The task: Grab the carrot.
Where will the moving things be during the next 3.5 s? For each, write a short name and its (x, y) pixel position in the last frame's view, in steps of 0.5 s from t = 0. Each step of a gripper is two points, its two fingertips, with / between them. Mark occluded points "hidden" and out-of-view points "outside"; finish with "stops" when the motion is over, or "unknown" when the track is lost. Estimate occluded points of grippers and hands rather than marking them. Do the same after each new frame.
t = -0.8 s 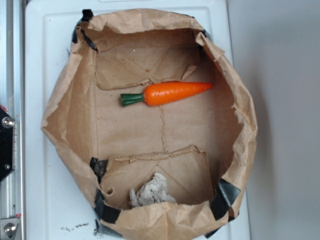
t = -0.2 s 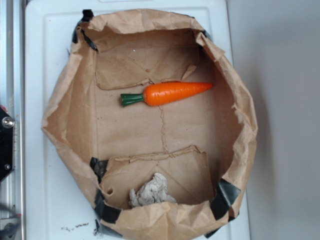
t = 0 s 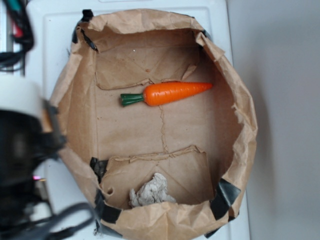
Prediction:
orange toy carrot: (167, 94) (167, 94) (167, 94) (167, 94) (167, 94) (168, 95) (172, 100) (175, 106)
black robot gripper: outside outside (167, 146)/(175, 72) (168, 140)/(175, 66) (165, 136)/(172, 69) (163, 132)/(169, 75) (171, 125)/(171, 85) (178, 119)/(173, 95)

